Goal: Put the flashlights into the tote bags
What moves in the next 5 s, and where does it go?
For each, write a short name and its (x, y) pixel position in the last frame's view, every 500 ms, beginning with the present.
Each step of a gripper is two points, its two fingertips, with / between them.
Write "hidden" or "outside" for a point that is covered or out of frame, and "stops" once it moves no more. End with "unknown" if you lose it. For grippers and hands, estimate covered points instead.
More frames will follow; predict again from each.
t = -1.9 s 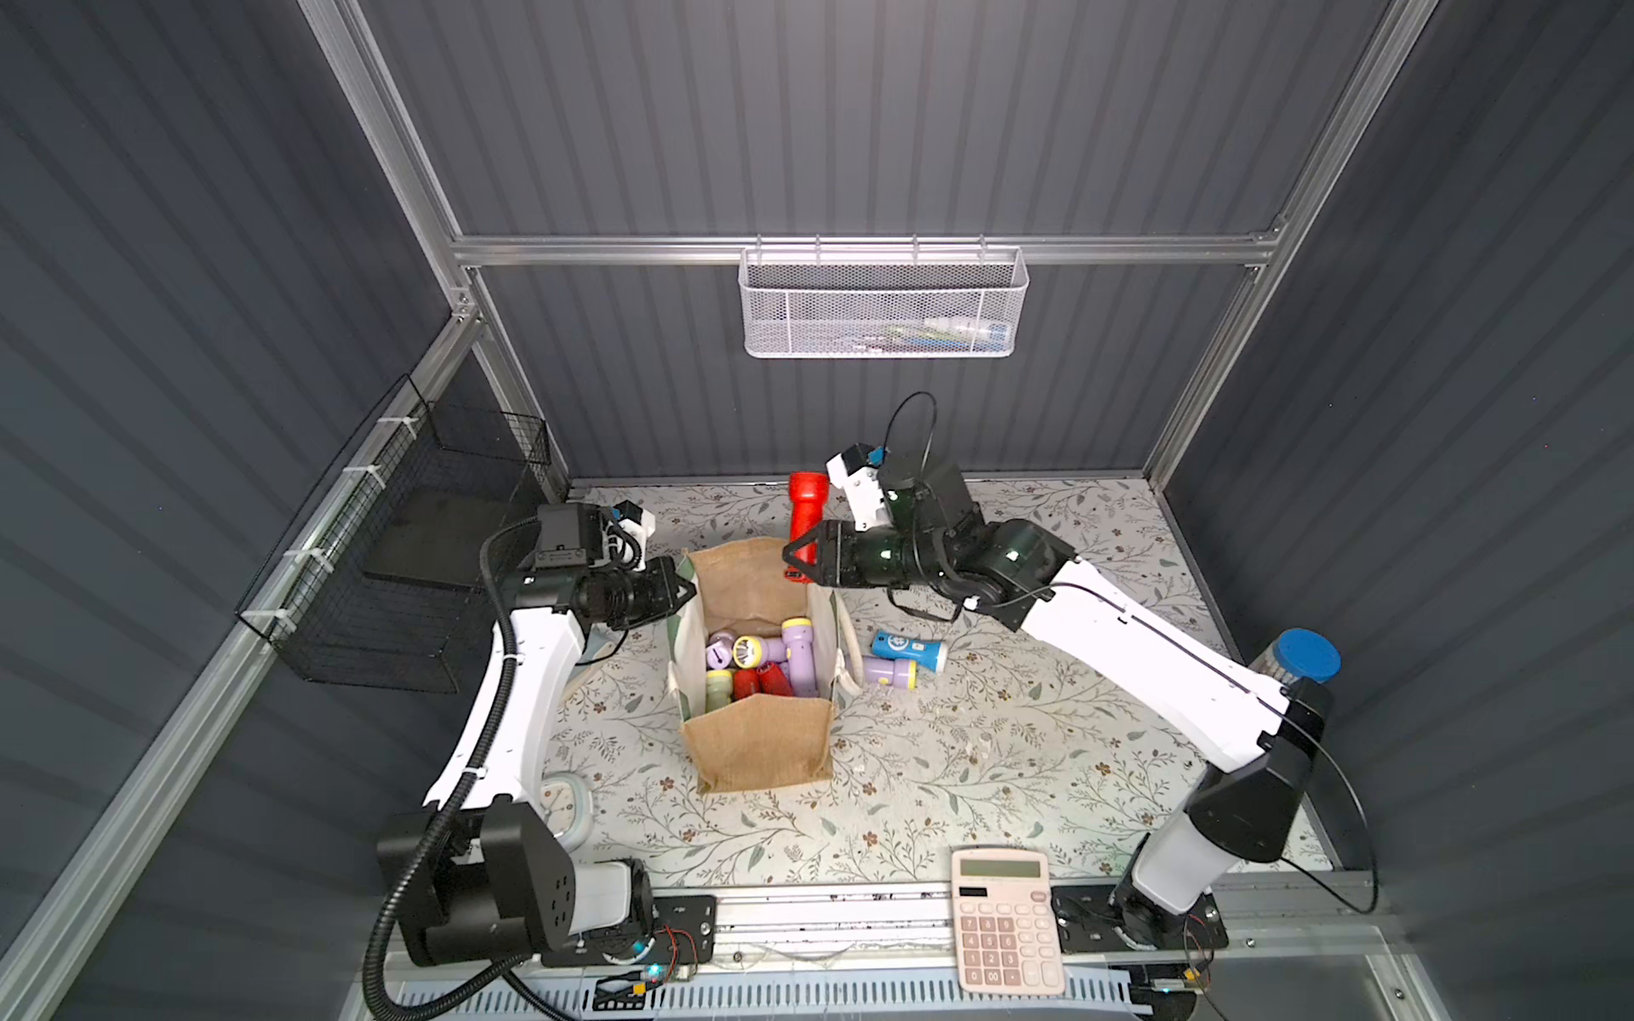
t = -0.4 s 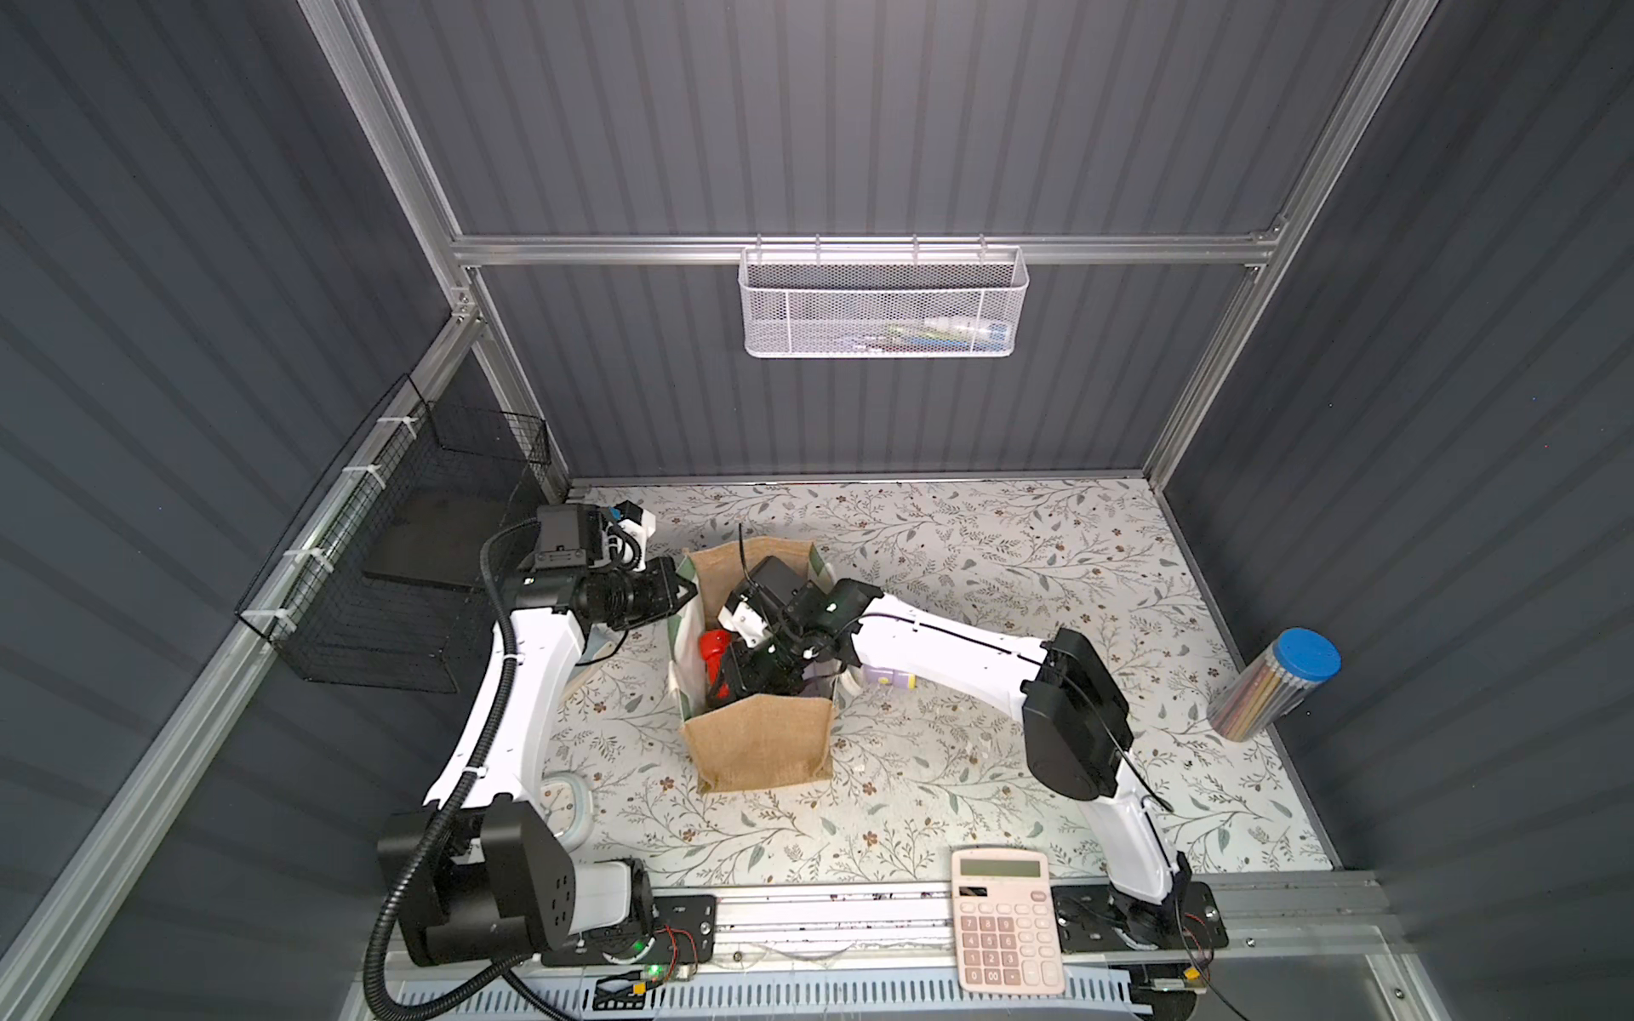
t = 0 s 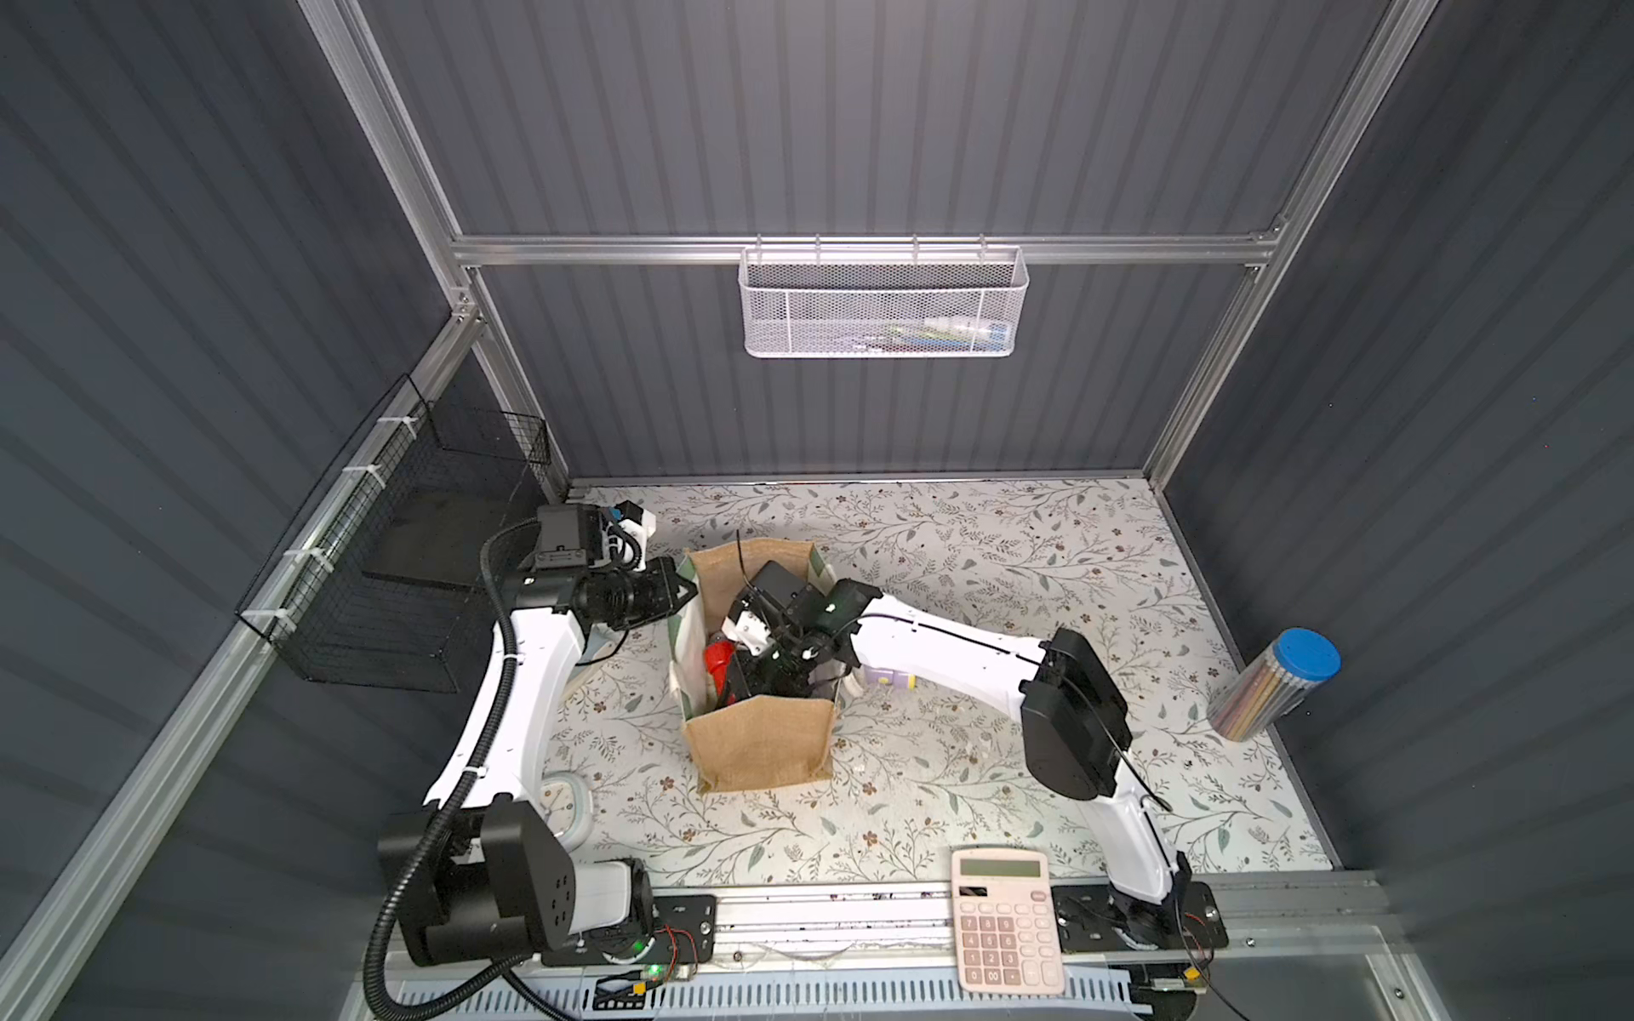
red flashlight: (720, 671) (741, 678) (757, 679) (761, 676) stops
robot's right gripper: (718, 714)/(738, 712) (745, 726)/(766, 724) (759, 722)/(782, 720) (756, 716)/(793, 711) (745, 671)/(786, 662) (784, 623)/(825, 614) (877, 584)/(915, 592) (906, 597)/(939, 624) (889, 632)/(915, 669) (866, 661)/(887, 701) (849, 650)/(868, 688)

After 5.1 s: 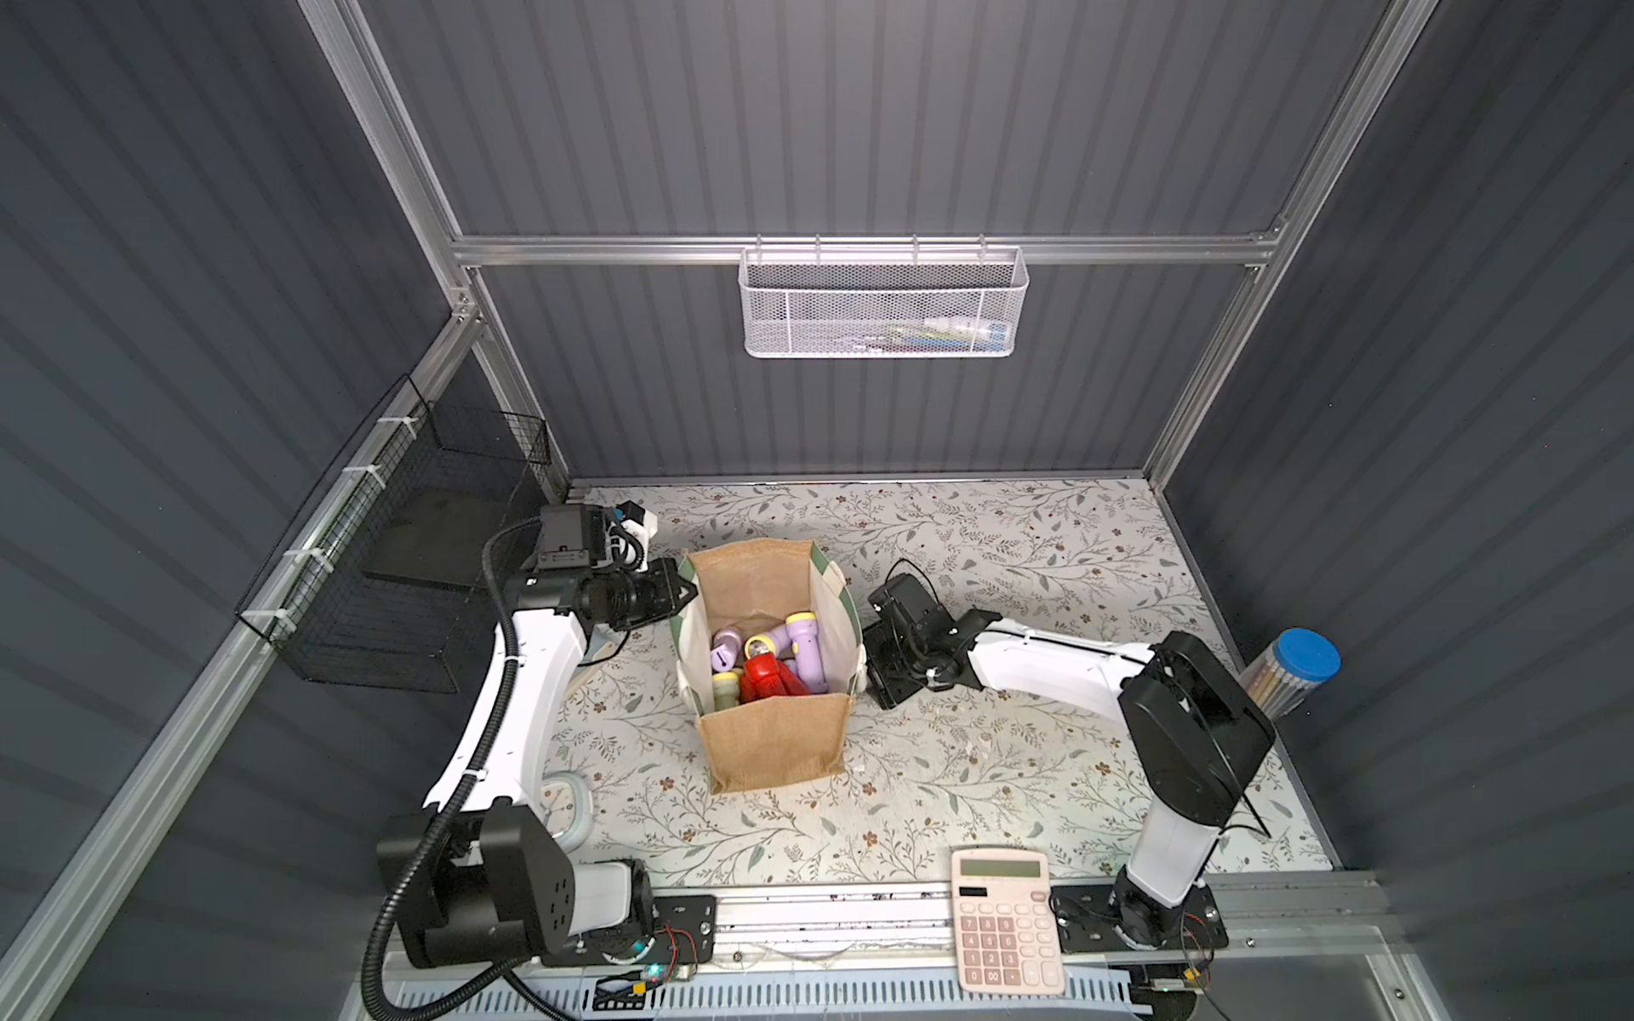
robot's right gripper: (847, 647)/(866, 684) (841, 647)/(859, 684) (842, 653)/(859, 687) (860, 666)/(878, 700) (882, 684)/(901, 721) (885, 693)/(906, 729) (876, 700)/(897, 734) (893, 719)/(906, 739) (938, 699)/(953, 718) (950, 585)/(971, 596) (845, 555)/(865, 557)

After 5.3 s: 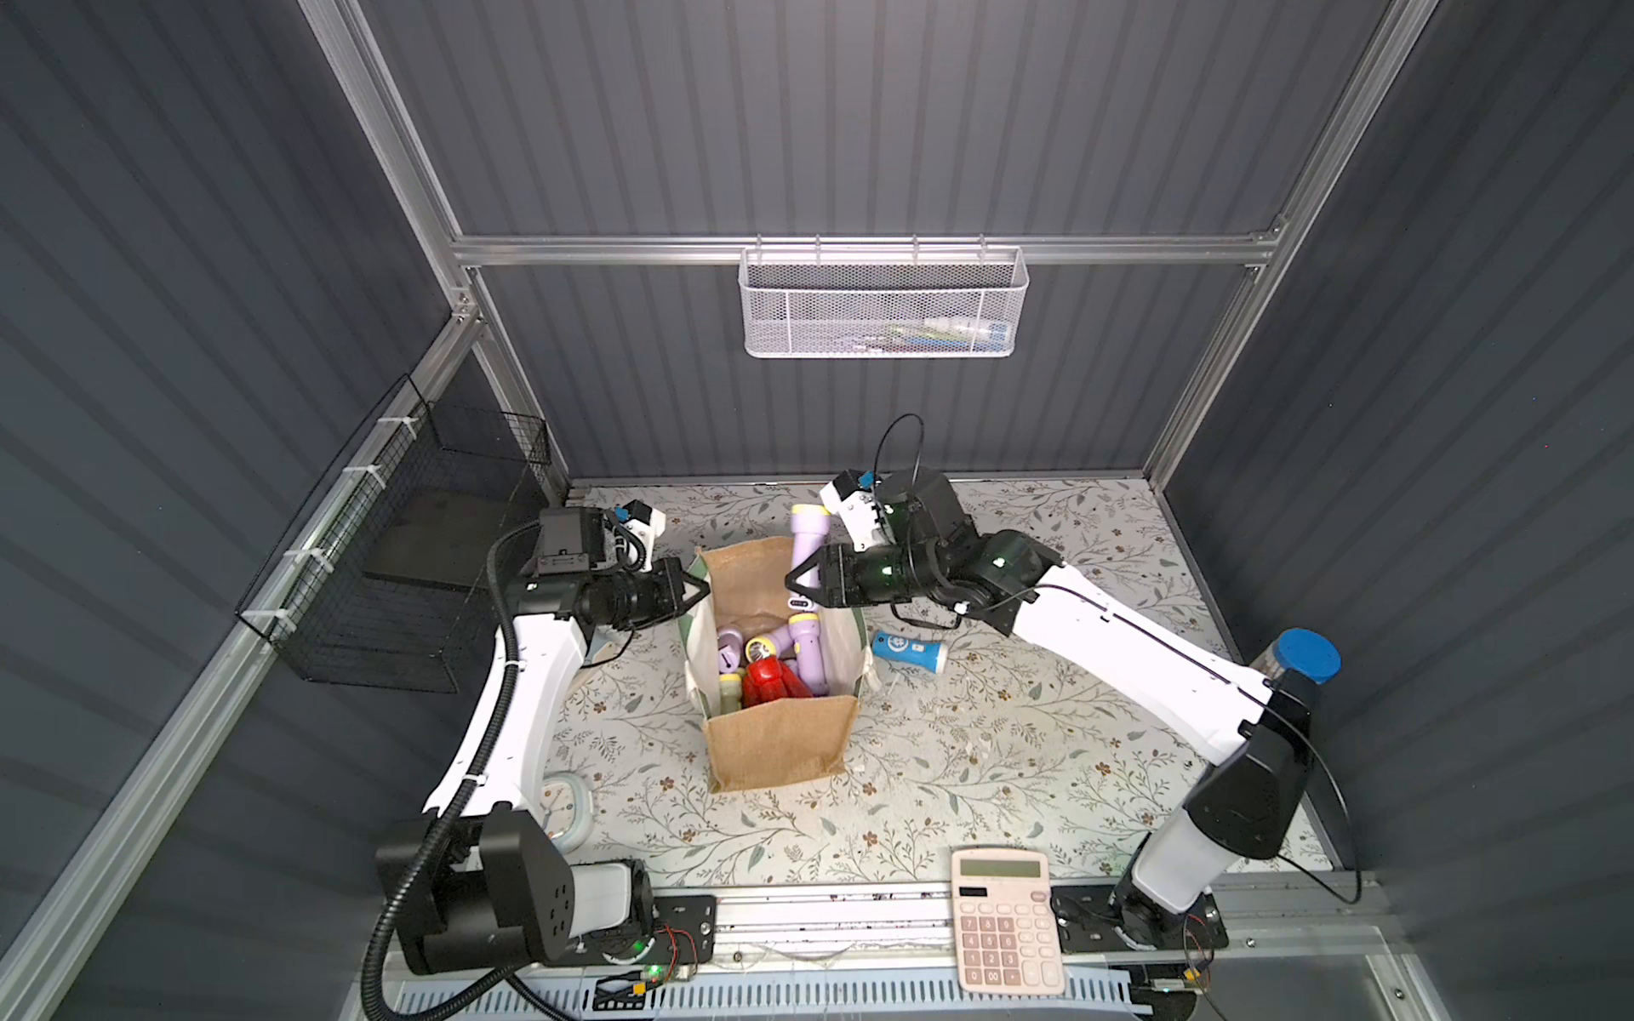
purple flashlight: (807, 551) (754, 613) (723, 655) (716, 665) (720, 673) (724, 680) stops
robot's right gripper: (792, 584)/(810, 583) (737, 642)/(755, 639) (710, 688)/(729, 686) (703, 704)/(722, 703) (708, 707)/(741, 705) (731, 637)/(763, 630) (895, 562)/(921, 588) (921, 602)/(939, 642) (882, 610)/(896, 649) (880, 633)/(894, 670) (882, 628)/(895, 665)

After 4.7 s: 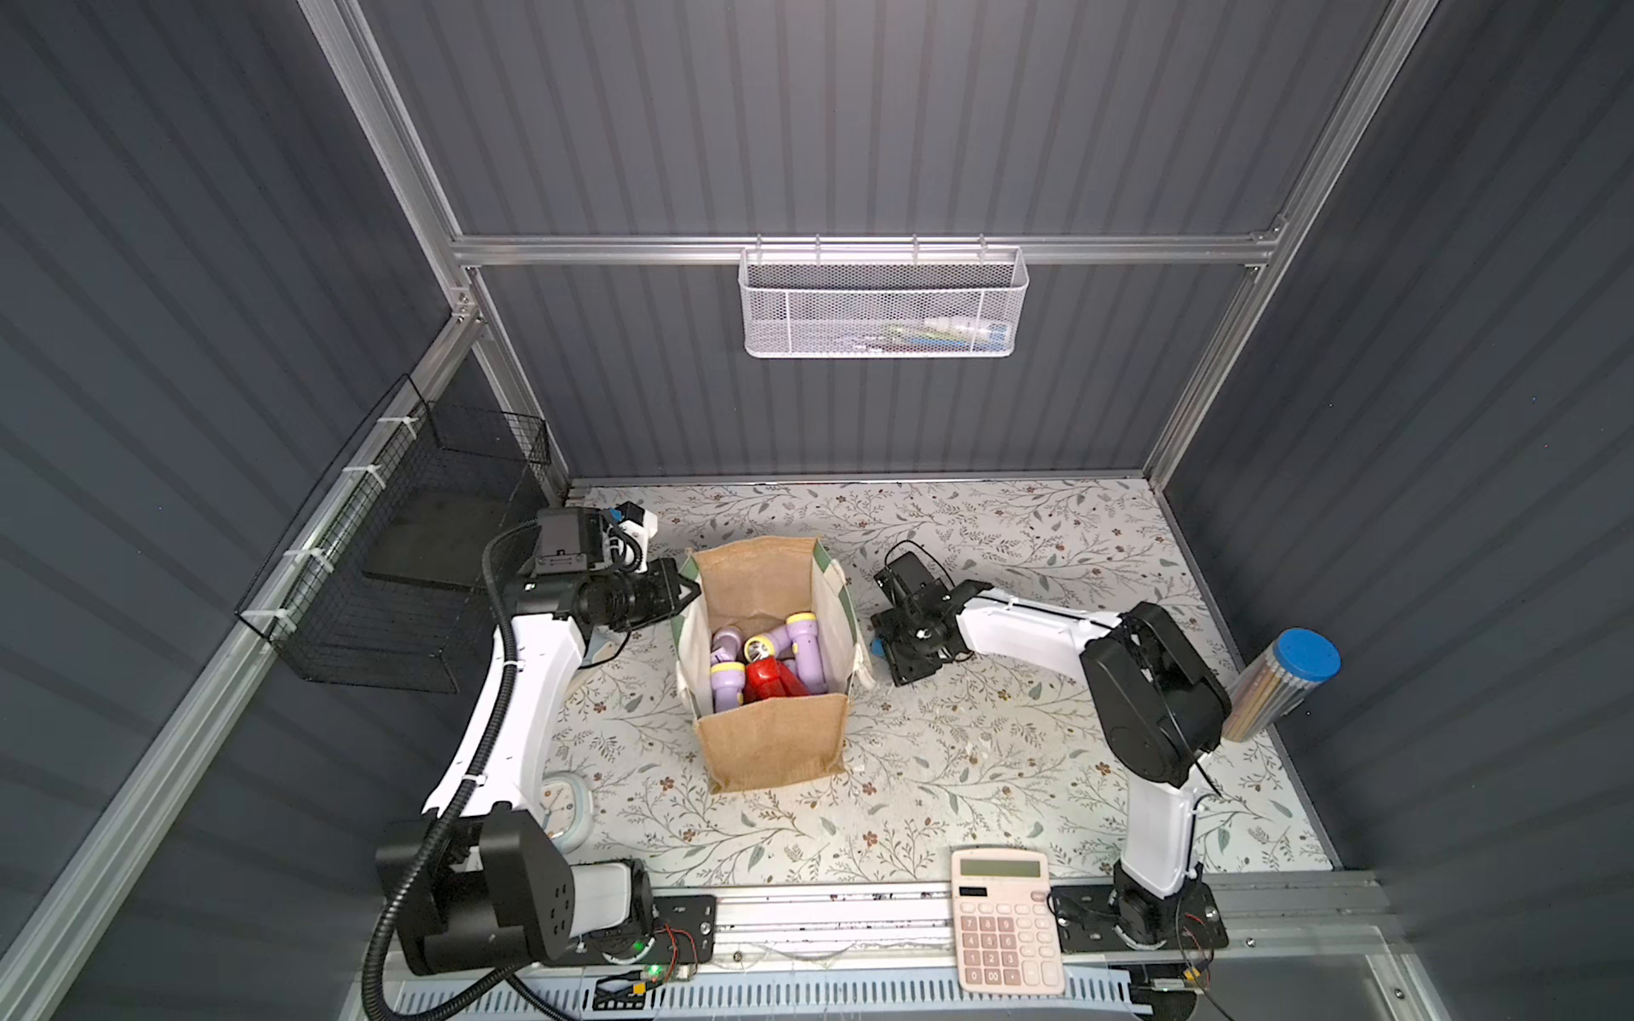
blue flashlight: (909, 651) (909, 651) (923, 672) (933, 676) (943, 678) (888, 639) (793, 598) (781, 613) (791, 643) (799, 666) (798, 664)
robot's left gripper: (696, 588)/(699, 587) (696, 588)/(699, 587) (696, 588)/(699, 588) (696, 588)/(698, 588) (696, 588)/(698, 588) (701, 588)/(703, 587) (701, 588)/(703, 587) (701, 588)/(703, 587) (699, 587)/(701, 586) (690, 579)/(705, 573) (624, 542)/(649, 533)
robot's right gripper: (878, 631)/(892, 668) (882, 627)/(894, 663) (897, 654)/(910, 685) (910, 679)/(923, 699) (917, 679)/(932, 696) (901, 555)/(920, 565) (772, 591)/(791, 590) (762, 673)/(782, 671) (775, 684)/(808, 680) (755, 633)/(792, 626) (884, 551)/(921, 549)

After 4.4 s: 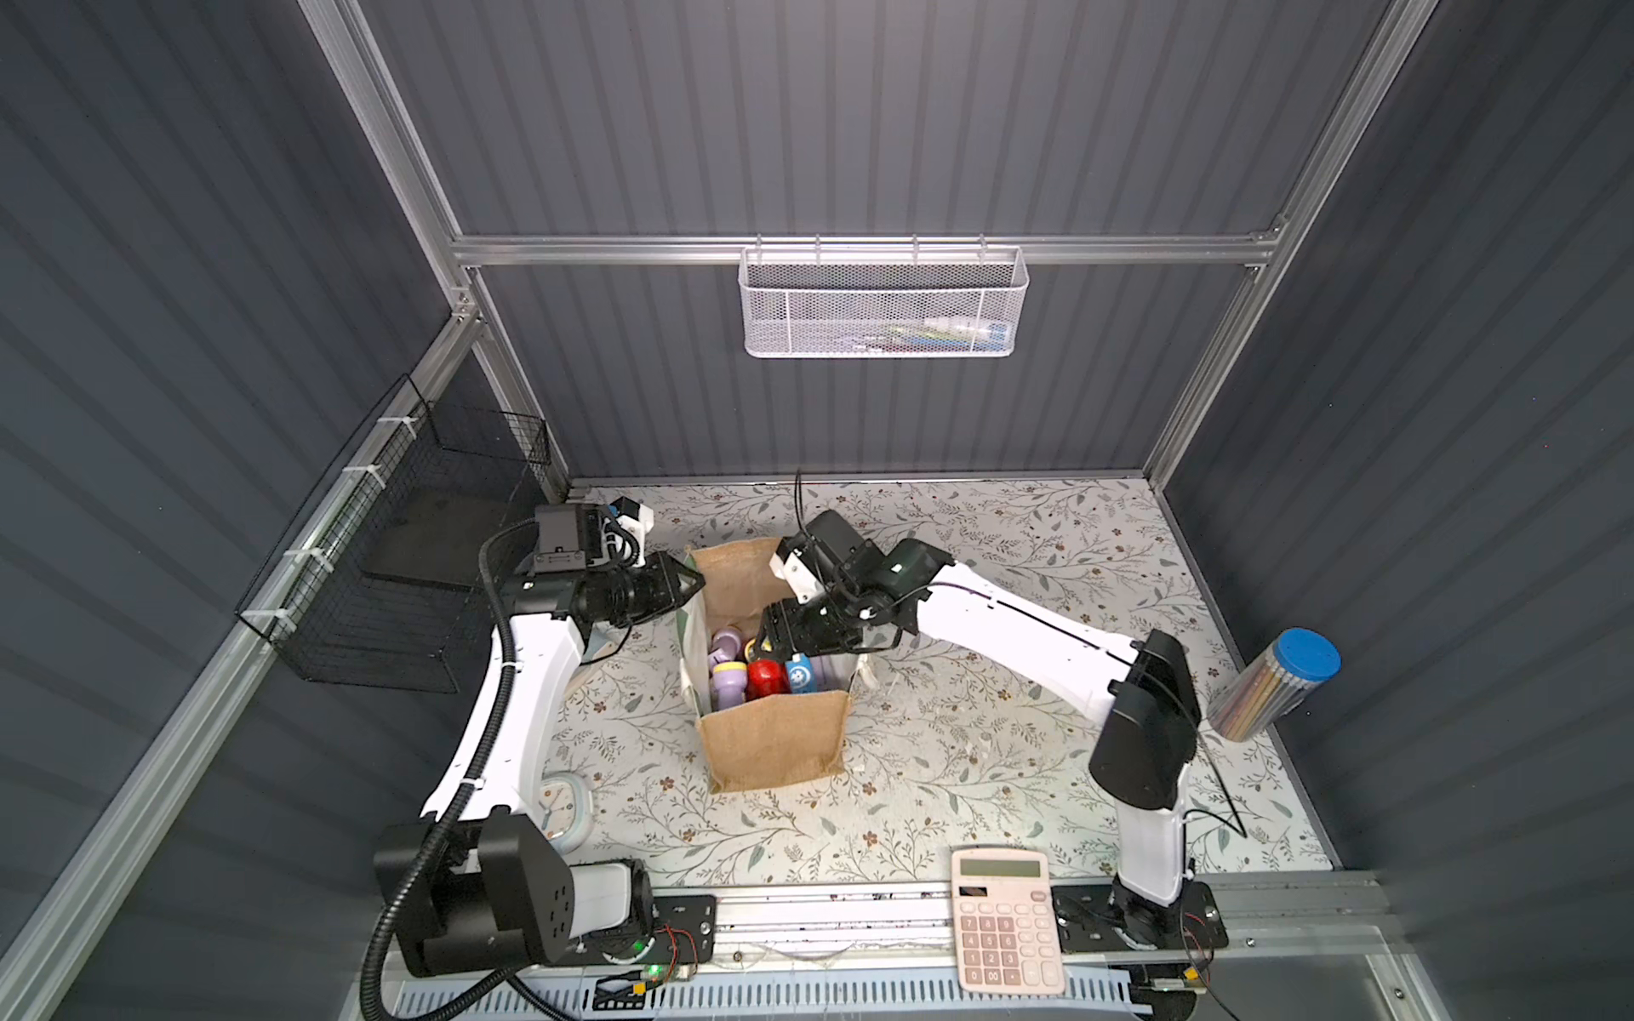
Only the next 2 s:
robot's left gripper: (693, 584)/(705, 579) (642, 545)/(665, 537) (607, 599)/(637, 588) (618, 630)/(650, 623) (619, 628)/(675, 618)
robot's right gripper: (756, 651)/(793, 645) (847, 561)/(881, 557) (1020, 559)/(1067, 568) (1090, 611)/(1142, 633) (1054, 619)/(1108, 621)

